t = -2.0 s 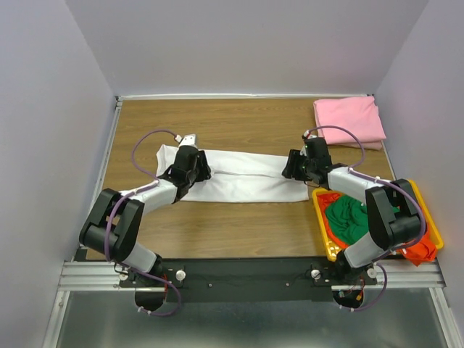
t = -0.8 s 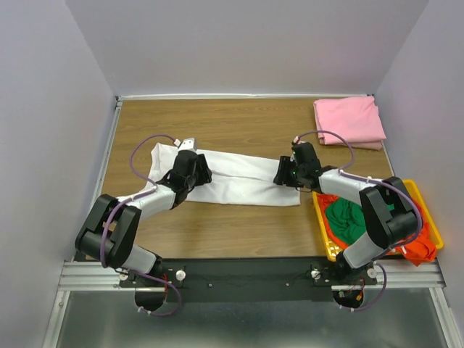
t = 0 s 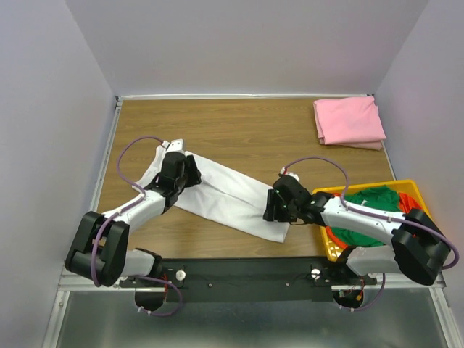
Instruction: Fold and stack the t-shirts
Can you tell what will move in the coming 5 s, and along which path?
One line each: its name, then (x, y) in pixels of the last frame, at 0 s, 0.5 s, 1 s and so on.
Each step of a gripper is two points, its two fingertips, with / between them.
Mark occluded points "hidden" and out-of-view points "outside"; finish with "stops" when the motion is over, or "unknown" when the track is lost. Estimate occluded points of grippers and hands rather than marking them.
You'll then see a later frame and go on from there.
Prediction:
white t-shirt: (212, 193) (212, 193) (217, 190) (223, 190) (231, 187) stops
robot's left gripper: (188, 174)/(199, 172) (189, 182)/(200, 180) (196, 177)/(207, 175) (212, 174)/(223, 174) (221, 165)/(231, 164) (225, 159)/(235, 159) (227, 157)/(237, 158) (229, 157)/(239, 158) (220, 135)/(233, 136) (215, 199)/(226, 199) (215, 232)/(226, 232)
robot's right gripper: (264, 216)/(278, 216) (259, 202)/(276, 199) (259, 212)/(276, 210) (259, 218)/(275, 217) (256, 226)/(271, 225) (245, 232)/(260, 232) (231, 237)/(246, 235) (225, 239)/(242, 237) (240, 236)/(257, 234) (250, 245)/(264, 244) (260, 248)/(263, 248)

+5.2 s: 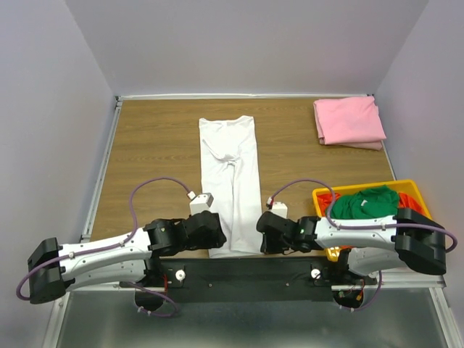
white t-shirt: (231, 186) (233, 188) (233, 188) (233, 188) (234, 188) (234, 188) (233, 182) (232, 172) (232, 165) (232, 161) (232, 157)
robot's left gripper: (214, 239)/(225, 239) (217, 255)/(229, 255) (213, 260)/(225, 258) (212, 258)/(222, 255) (218, 256)/(218, 256) (222, 255)/(222, 255) (227, 242)/(227, 242) (216, 214)/(216, 214) (206, 185)/(206, 185) (206, 171)/(206, 171) (201, 167)/(210, 165)
robot's right gripper: (262, 249)/(264, 249) (267, 250)/(267, 250) (268, 250)/(268, 250) (268, 250)/(268, 250) (270, 250)/(270, 250) (272, 248)/(272, 248) (263, 228)/(263, 228) (265, 199)/(265, 199) (261, 172)/(261, 172) (260, 161)/(260, 161) (250, 156)/(268, 154)

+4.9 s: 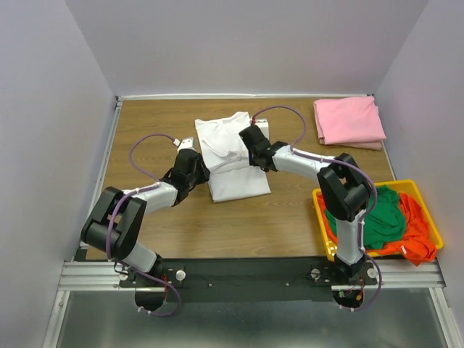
white t-shirt: (232, 157) (232, 157) (232, 157) (231, 157) (223, 159) (221, 166) (220, 173) (220, 173) (220, 173) (223, 177) (225, 178)
robot's left gripper: (204, 171)/(208, 170) (204, 172)/(213, 171) (221, 187)/(230, 186) (228, 195)/(237, 194) (237, 200)/(245, 200) (238, 208)/(246, 207) (223, 212)/(232, 211) (221, 213)/(230, 212) (219, 215)/(228, 214) (216, 218)/(225, 217) (216, 223)/(225, 221)
robot's right gripper: (255, 158)/(261, 158) (251, 157)/(270, 155) (242, 176)/(259, 173) (237, 173)/(254, 170) (231, 163)/(248, 160) (229, 156)/(247, 154) (255, 173)/(273, 171) (262, 191)/(275, 190) (262, 194)/(268, 193) (269, 200)/(269, 200) (271, 203)/(271, 203)

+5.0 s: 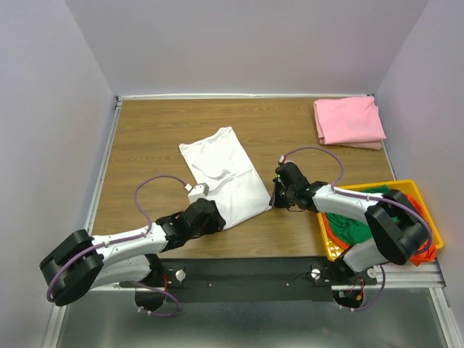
white t-shirt: (225, 178) (226, 178) (230, 177) (236, 177) (242, 178) (248, 178) (244, 169) (240, 162) (241, 167) (241, 171) (248, 184)
robot's left gripper: (216, 223)/(225, 222) (221, 228)/(226, 227) (225, 227)/(225, 227) (230, 219)/(230, 219) (237, 208)/(237, 208) (239, 192)/(239, 192) (228, 180)/(228, 180) (217, 171)/(217, 171) (220, 180)/(220, 180) (231, 199)/(231, 199) (230, 214)/(230, 214)
robot's right gripper: (271, 203)/(271, 203) (271, 203)/(271, 203) (273, 200)/(273, 200) (284, 194)/(284, 194) (294, 178)/(294, 178) (288, 158)/(288, 158) (274, 141)/(274, 141) (261, 131)/(261, 131) (273, 152)/(273, 152) (278, 186)/(278, 186) (276, 213)/(276, 213)

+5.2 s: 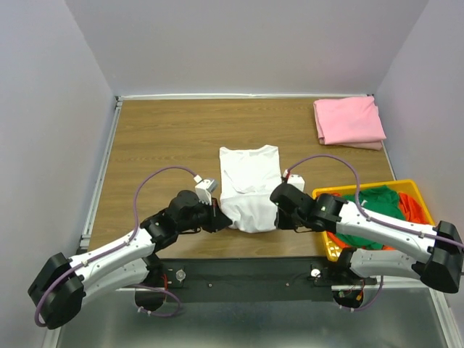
white t-shirt: (251, 189) (257, 204) (258, 206) (259, 198) (260, 191) (262, 186) (262, 179) stops
robot's left gripper: (232, 222)/(232, 222) (232, 242)/(232, 242) (233, 248)/(233, 248) (237, 218)/(237, 218) (233, 198)/(233, 198) (228, 182)/(228, 182) (213, 157)/(230, 155) (223, 173)/(238, 174) (230, 179)/(240, 180) (234, 181)/(236, 181) (234, 180)/(236, 181)
robot's right gripper: (277, 222)/(277, 222) (289, 238)/(289, 238) (297, 239)/(297, 239) (296, 211)/(296, 211) (298, 180)/(298, 180) (291, 165)/(291, 165) (268, 141)/(290, 141) (286, 158)/(306, 160) (281, 167)/(297, 171) (277, 171)/(288, 175) (268, 178)/(277, 180)

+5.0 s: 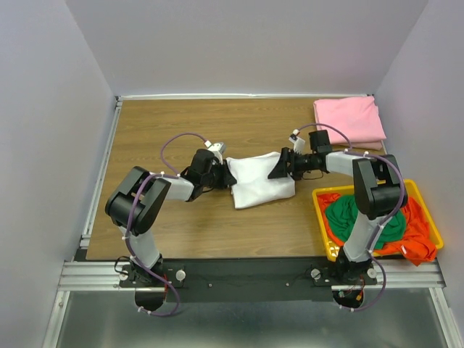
white t-shirt: (260, 180) (260, 180) (270, 164) (284, 144) (299, 134) (318, 116) (328, 106) (334, 107) (340, 112) (341, 118) (341, 118)
robot's left gripper: (234, 180)/(236, 181) (232, 179)/(241, 180) (221, 151)/(239, 154) (210, 135)/(230, 140) (205, 138)/(225, 143) (202, 138)/(222, 142) (202, 139)/(222, 143) (203, 140)/(223, 144) (204, 141)/(224, 145) (202, 139)/(222, 143) (194, 132)/(216, 137)
robot's right gripper: (268, 178)/(277, 180) (271, 181)/(272, 181) (282, 157)/(283, 157) (294, 141)/(294, 141) (309, 124)/(310, 123) (324, 108)/(325, 107) (337, 96)/(338, 95) (343, 97)/(344, 96) (351, 107)/(353, 106) (350, 107)/(374, 102) (318, 123)/(342, 123)

